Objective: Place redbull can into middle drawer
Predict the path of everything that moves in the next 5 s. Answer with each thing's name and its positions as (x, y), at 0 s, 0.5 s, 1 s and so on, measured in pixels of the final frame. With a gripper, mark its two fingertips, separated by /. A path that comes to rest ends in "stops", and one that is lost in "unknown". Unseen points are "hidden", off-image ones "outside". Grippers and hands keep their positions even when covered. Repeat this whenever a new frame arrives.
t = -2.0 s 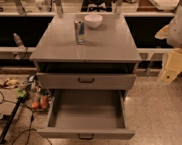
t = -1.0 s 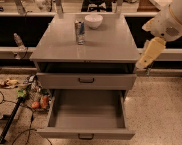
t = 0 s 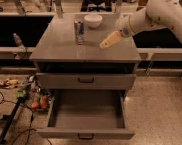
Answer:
blue and silver Red Bull can: (80, 32) (80, 32) (80, 32) (80, 32) (80, 32) (79, 32) (80, 33) (90, 39) (107, 50) (112, 72) (108, 80)
robot gripper: (102, 46)/(104, 41) (96, 46)/(99, 41) (87, 45)/(91, 39) (82, 41)/(87, 35) (76, 35)/(80, 29) (70, 31)/(76, 24) (71, 29)/(76, 24) (82, 34)/(86, 28) (100, 42)/(104, 37) (105, 63)/(109, 57) (102, 72)/(105, 67)

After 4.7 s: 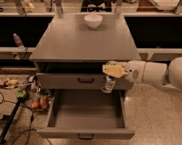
blue and silver Red Bull can: (110, 77) (107, 82) (105, 85) (104, 90) (105, 96) (105, 95) (105, 102) (104, 110) (102, 114) (101, 114) (100, 115)
robot gripper: (103, 69)/(107, 63) (101, 74)/(105, 69) (99, 79)/(102, 74) (98, 86)/(100, 80) (99, 92)/(100, 87) (99, 91)/(101, 86) (99, 98)/(101, 93) (98, 107)/(99, 102) (96, 112)/(97, 106) (95, 113)/(96, 107) (94, 113)/(96, 107)

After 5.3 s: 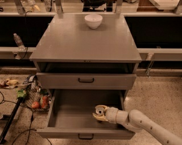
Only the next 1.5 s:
robot gripper: (93, 114)/(95, 107) (94, 120)/(101, 102) (95, 120)/(106, 99) (104, 118)/(114, 96)

